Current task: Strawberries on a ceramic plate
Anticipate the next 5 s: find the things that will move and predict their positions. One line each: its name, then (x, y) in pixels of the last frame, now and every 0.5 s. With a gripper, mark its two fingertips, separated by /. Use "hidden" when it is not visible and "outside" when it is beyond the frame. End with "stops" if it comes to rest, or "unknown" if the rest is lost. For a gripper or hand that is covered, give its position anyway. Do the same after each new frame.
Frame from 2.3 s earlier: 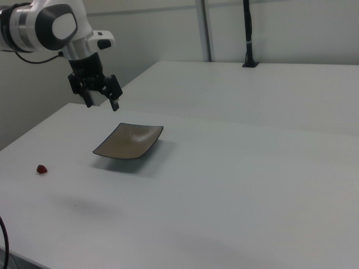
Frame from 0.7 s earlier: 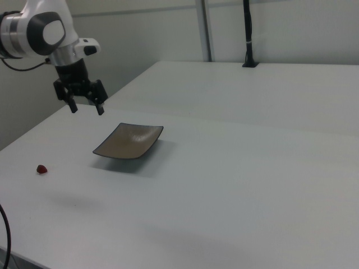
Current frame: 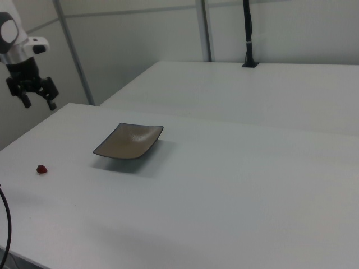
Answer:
red strawberry: (42, 169) (42, 169) (42, 169) (42, 169) (42, 169) (42, 169) (42, 169) (42, 167) (45, 150) (49, 133) (59, 115)
gripper: (54, 109)/(31, 107) (40, 111)/(18, 107) (37, 125)/(15, 121) (36, 145)/(15, 143) (40, 154)/(20, 153) (45, 161)/(24, 160) (50, 169)/(30, 169) (48, 172)/(40, 172) (50, 161)/(42, 160) (52, 135)/(44, 134) (57, 117)/(48, 116)

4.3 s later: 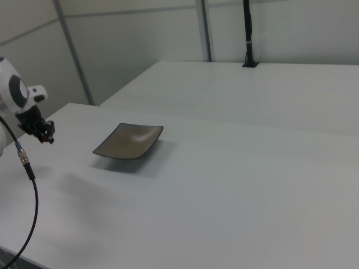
red strawberry: (47, 138) (56, 120) (65, 102) (92, 103) (111, 110) (120, 120) (130, 131) (133, 137) (134, 141) stops
gripper: (52, 143)/(44, 143) (54, 121)/(46, 121) (71, 106)/(62, 106) (102, 105)/(92, 105) (126, 114)/(117, 114) (142, 124)/(133, 125) (140, 136)/(131, 136) (140, 140)/(128, 140) (142, 136)/(122, 137) (136, 120)/(114, 121) (125, 109)/(100, 109)

